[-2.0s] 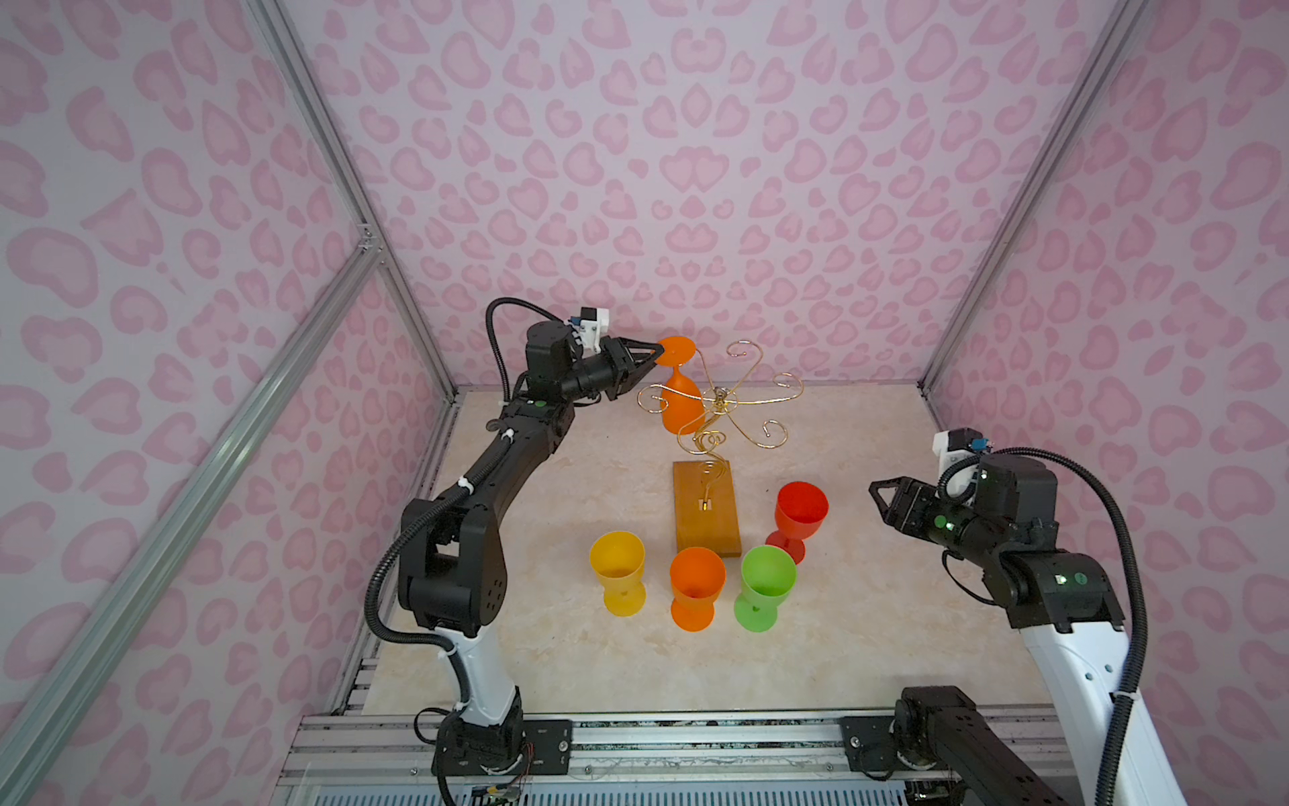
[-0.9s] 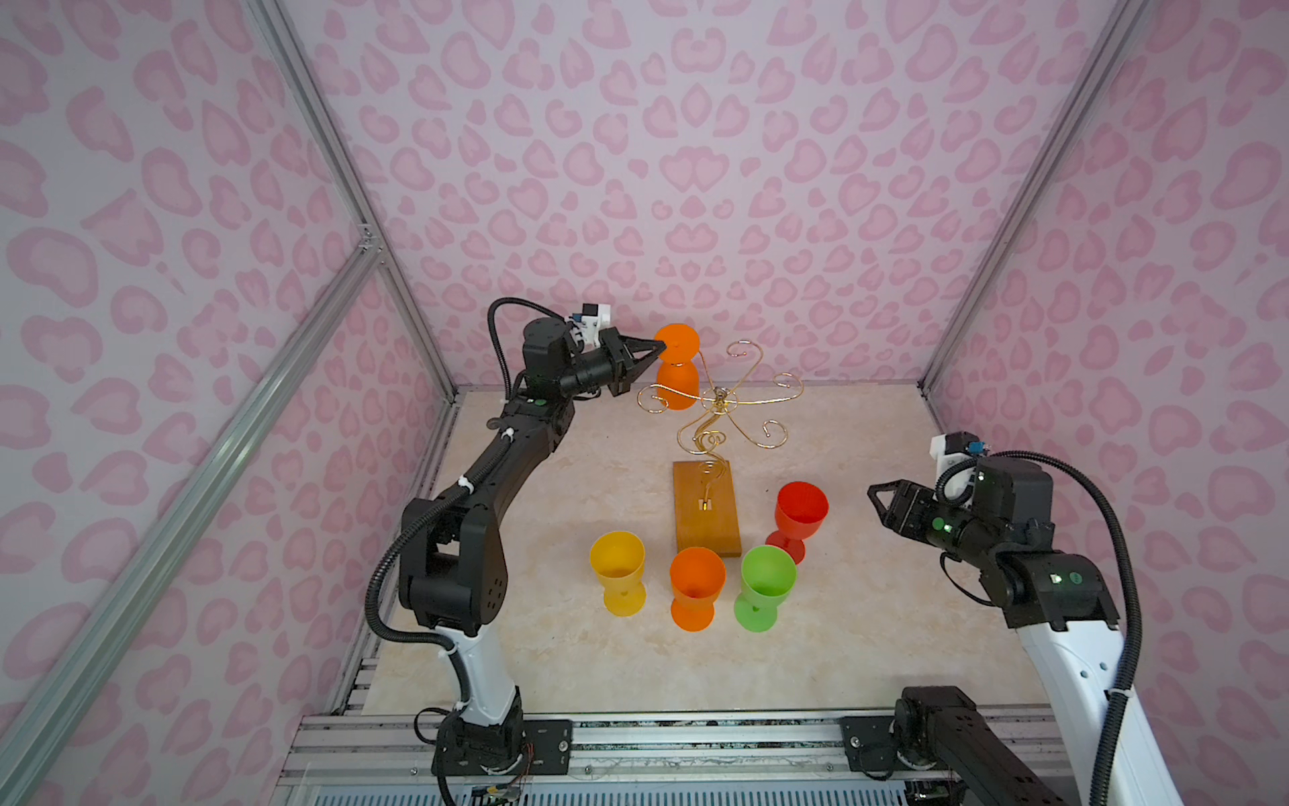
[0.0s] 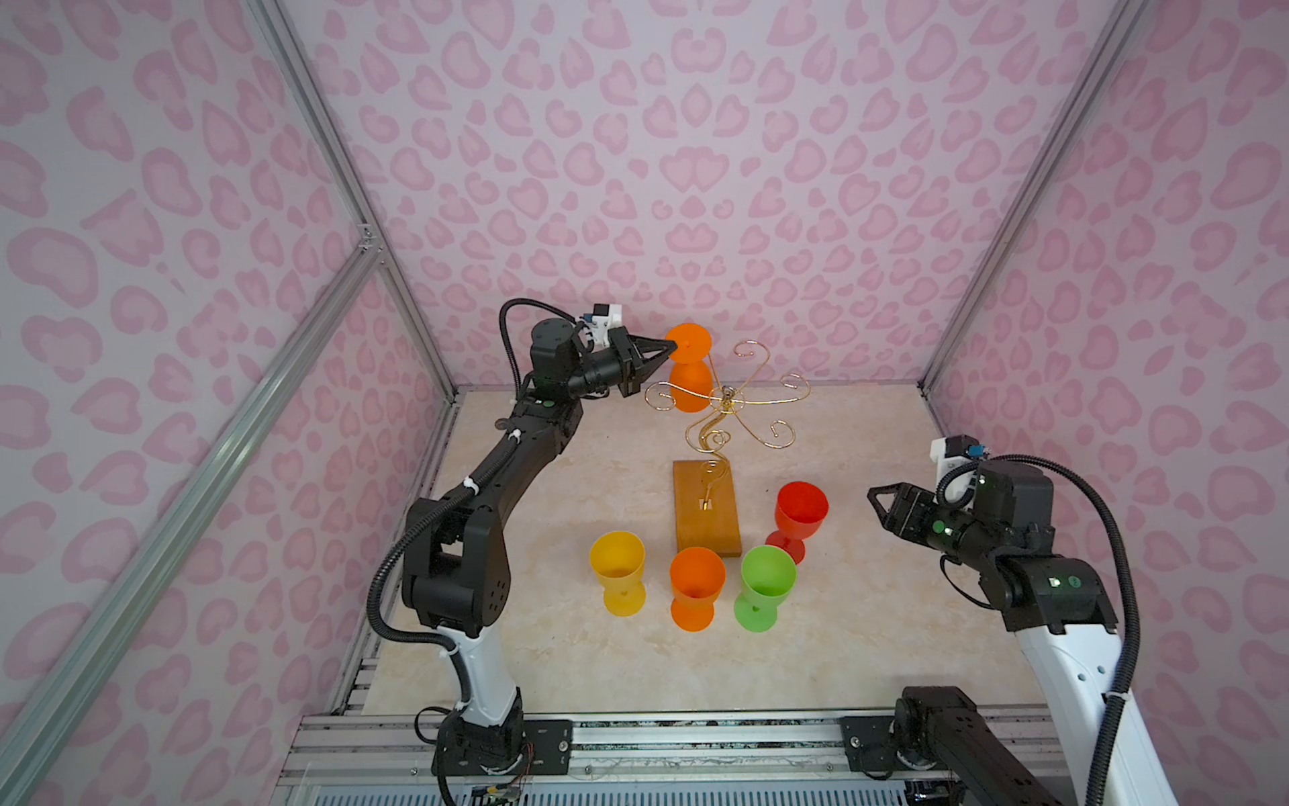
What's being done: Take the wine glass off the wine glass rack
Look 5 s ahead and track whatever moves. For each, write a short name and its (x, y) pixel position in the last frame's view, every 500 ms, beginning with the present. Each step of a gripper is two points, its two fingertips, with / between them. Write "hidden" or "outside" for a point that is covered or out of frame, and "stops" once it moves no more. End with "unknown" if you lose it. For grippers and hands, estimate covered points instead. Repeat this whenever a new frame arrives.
orange wine glass: (691, 371) (689, 375) (679, 369) (683, 363) (696, 368) (689, 377) (664, 388) (606, 387) (642, 332) (735, 328) (794, 345)
robot's left gripper: (676, 347)/(677, 345) (675, 351)/(675, 350) (664, 345)/(664, 343) (667, 339)/(667, 337) (682, 340)/(683, 338) (679, 352)/(679, 350) (655, 362)/(655, 360) (584, 370)/(584, 369) (560, 317)/(559, 316) (692, 320)/(690, 319) (723, 337)/(720, 336)
robot's right gripper: (870, 492)/(896, 501) (871, 493)/(896, 502) (871, 491)/(895, 500) (871, 490)/(894, 500) (871, 492)/(895, 502) (870, 495)/(894, 504) (871, 495)/(894, 504) (871, 494)/(895, 503) (875, 449)/(891, 457) (869, 383)/(866, 385) (856, 371)/(848, 368)

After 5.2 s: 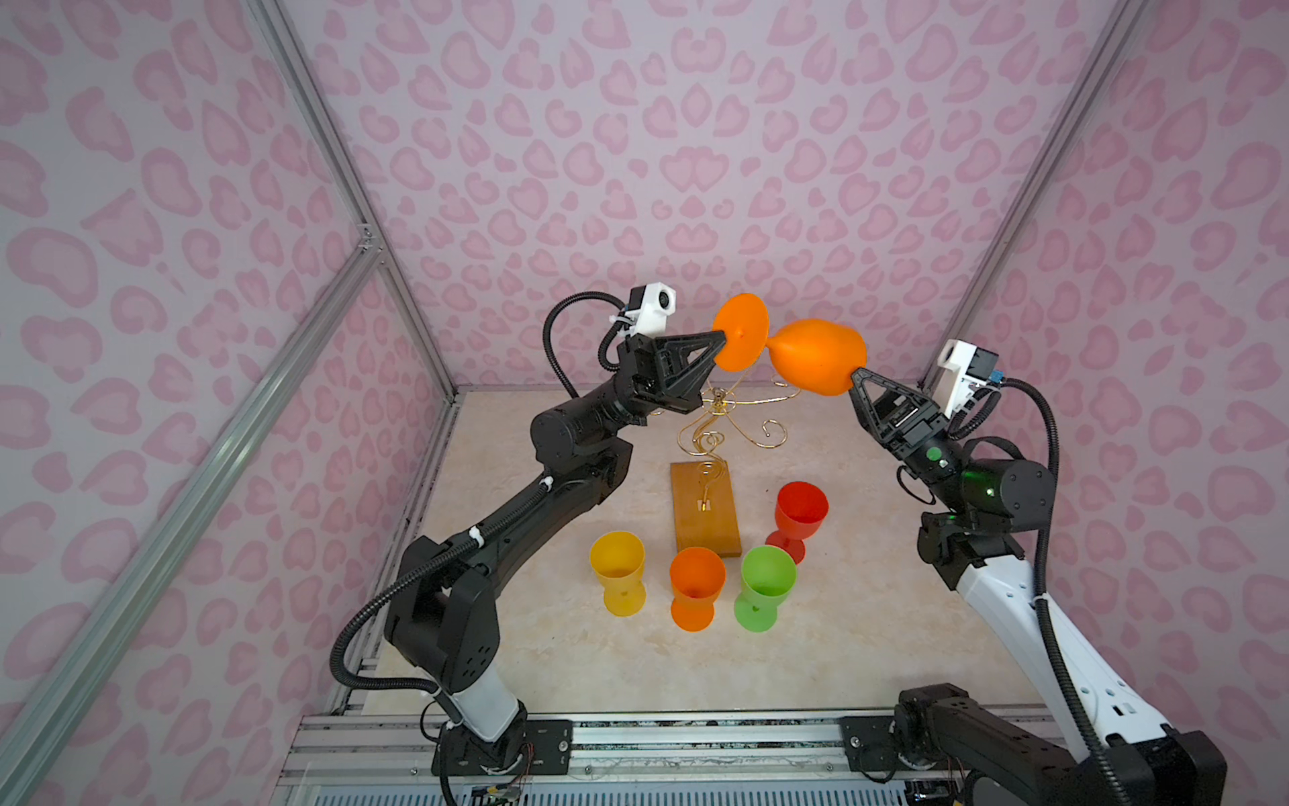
orange wine glass: (798, 349) (800, 355) (806, 359) (872, 340) (944, 355) (895, 452) (843, 482) (818, 474) (803, 467) stops
robot's left gripper: (725, 338)/(723, 337) (731, 340)/(728, 339) (731, 334)/(724, 331) (746, 350)/(718, 335) (732, 344)/(708, 332) (676, 352)/(661, 354) (670, 367)/(663, 370) (664, 377)/(659, 381) (663, 384)/(661, 389) stops
robot's right gripper: (857, 371)/(846, 366) (845, 373)/(838, 370) (850, 380)/(846, 378) (885, 365)/(884, 364) (983, 353)/(984, 353) (894, 446)/(895, 446) (827, 471)/(828, 472) (808, 459)/(808, 460) (792, 451)/(793, 451) (782, 451)/(795, 452) (784, 444)/(799, 445)

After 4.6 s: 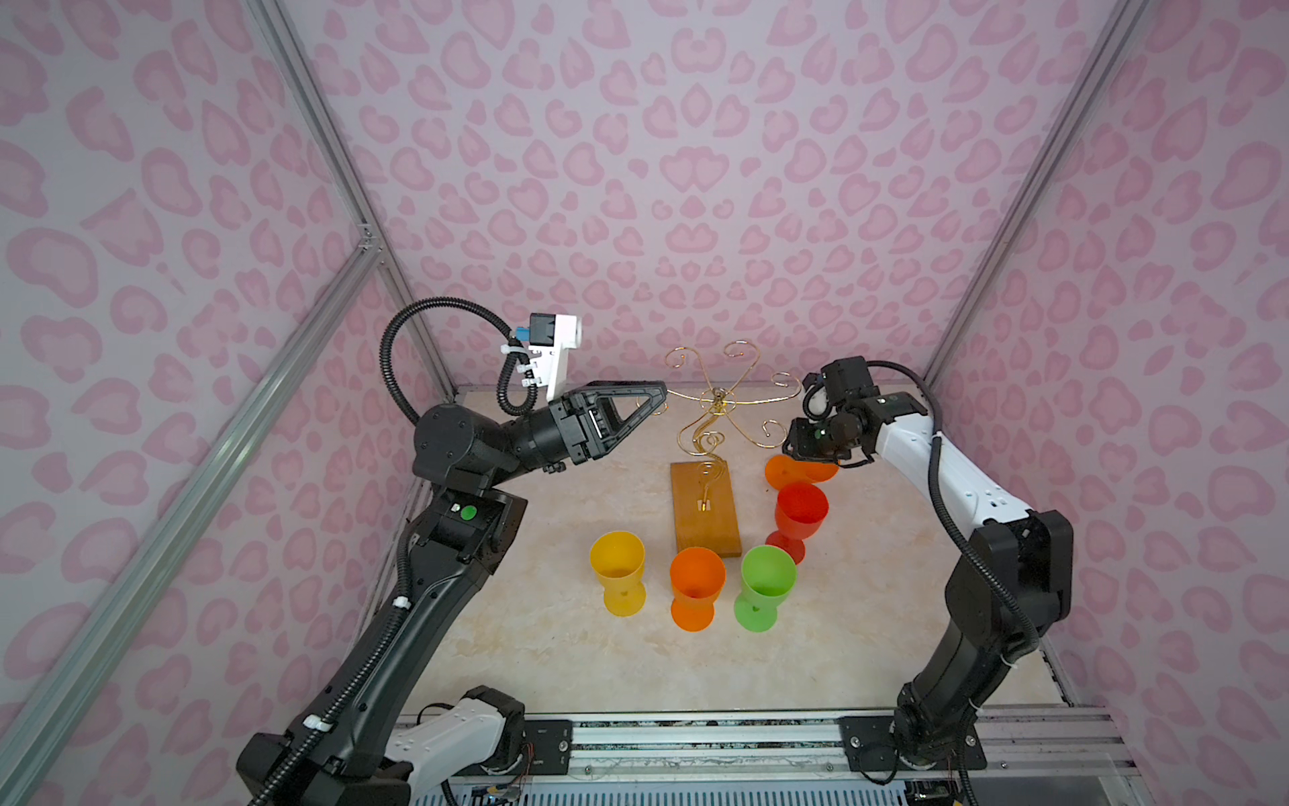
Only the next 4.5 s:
orange wine glass: (802, 467) (802, 462) (799, 449) stops
robot's left gripper: (663, 386)/(662, 392) (665, 391)/(664, 396) (665, 393)/(664, 399) (662, 395)/(662, 400) (554, 382)/(582, 385) (477, 452)/(520, 443) (483, 488)/(522, 481) (484, 494)/(524, 485) stops
robot's right gripper: (783, 450)/(797, 451) (785, 441)/(800, 443) (789, 433)/(805, 435) (798, 418)/(814, 421) (888, 429)/(907, 433) (896, 458)/(941, 471) (892, 472)/(945, 492) (868, 484)/(921, 497) stops

